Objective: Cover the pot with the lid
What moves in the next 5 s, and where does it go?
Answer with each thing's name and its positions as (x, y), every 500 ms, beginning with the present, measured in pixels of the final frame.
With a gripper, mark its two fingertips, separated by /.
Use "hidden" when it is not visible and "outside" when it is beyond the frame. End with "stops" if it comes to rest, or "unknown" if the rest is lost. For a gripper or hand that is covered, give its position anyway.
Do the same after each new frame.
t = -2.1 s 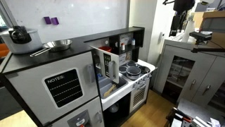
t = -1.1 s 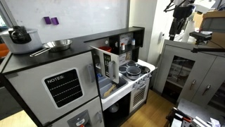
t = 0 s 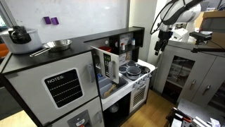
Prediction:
gripper: (162, 51)/(157, 54) (162, 50)/(157, 54) (163, 52)/(158, 55) (157, 52)/(153, 55) (150, 57)/(145, 59) (149, 59)/(144, 61) (149, 63)/(143, 64) (148, 65)/(142, 67) stops

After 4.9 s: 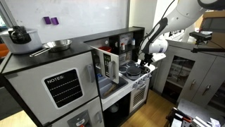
shiny metal pot lid: (144, 70) (144, 70) (144, 70) (143, 70) (144, 68) (147, 64) (144, 64) (142, 64) (139, 64) (136, 65) (134, 67)
gripper: (148, 65)/(142, 68) (147, 66)/(141, 69) (146, 67)/(142, 69) (144, 67)/(142, 68) (145, 66)/(143, 67) (149, 61)/(147, 62) (148, 57)/(145, 58) (142, 59)/(140, 60) (141, 61)/(138, 63) (138, 62)/(136, 64) (135, 64)/(133, 65)

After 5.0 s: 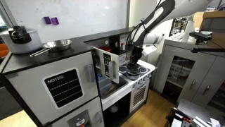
shiny metal pot lid: (134, 67) (133, 69) (133, 70) (133, 70) stops
gripper: (135, 64)/(133, 65) (134, 65)/(132, 66) (135, 66)/(133, 67) (134, 66)/(132, 67) (134, 66)/(132, 67) (134, 66)/(132, 67) (134, 66)/(132, 67) (135, 67)/(133, 68) (136, 67)/(132, 69) (138, 66)/(131, 69) (140, 62)/(134, 65)

